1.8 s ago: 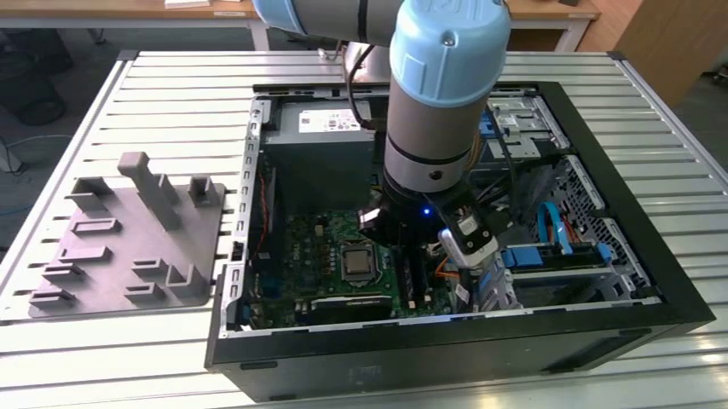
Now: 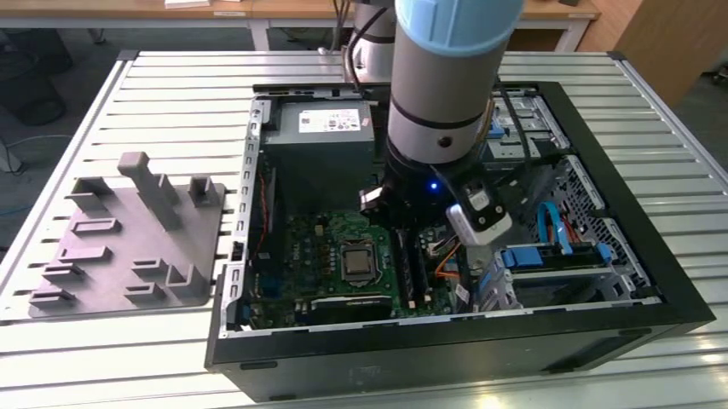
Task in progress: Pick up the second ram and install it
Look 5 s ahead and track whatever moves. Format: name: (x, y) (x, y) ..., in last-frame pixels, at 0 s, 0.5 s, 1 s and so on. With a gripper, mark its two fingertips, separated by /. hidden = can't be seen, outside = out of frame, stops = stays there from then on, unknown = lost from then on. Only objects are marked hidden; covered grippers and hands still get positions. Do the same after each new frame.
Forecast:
gripper: (418, 242)/(412, 243) (416, 233)/(416, 233) (417, 232)/(416, 232) (417, 232)/(416, 232) (417, 232)/(416, 232) (417, 232)/(416, 232) (415, 232)/(415, 232) (412, 227)/(412, 227) stops

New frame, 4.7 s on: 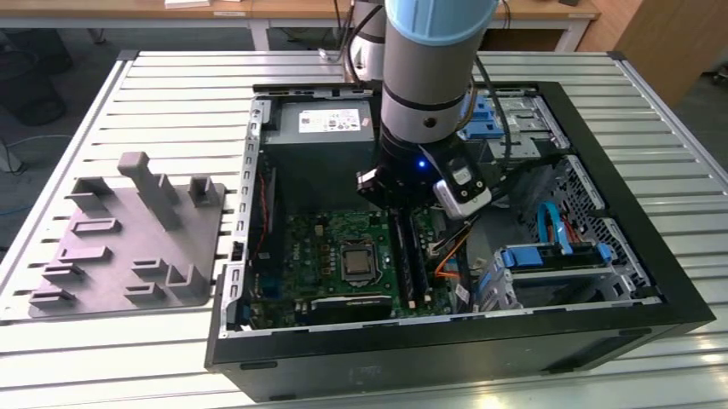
gripper: (408, 222)/(408, 222) (407, 226)/(407, 226) (407, 227)/(407, 227) (408, 221)/(408, 221) (410, 230)/(410, 230) (413, 244)/(412, 244) (415, 259)/(415, 259) (417, 274)/(417, 274) (418, 281)/(418, 281) stops

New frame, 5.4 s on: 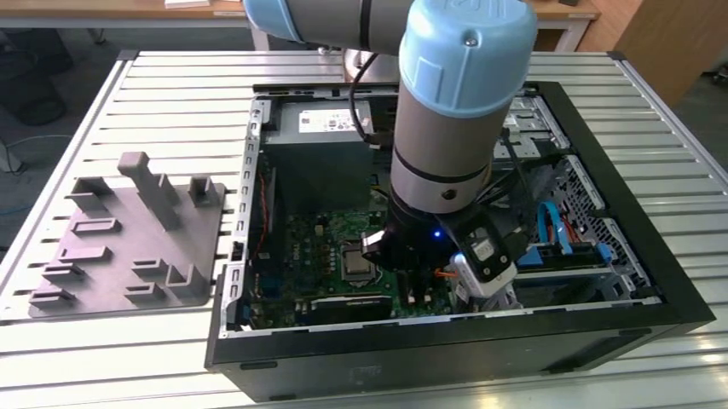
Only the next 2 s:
gripper: (418, 283)/(418, 283) (416, 272)/(416, 272) (413, 256)/(413, 256) (412, 247)/(411, 247) (413, 239)/(413, 239)

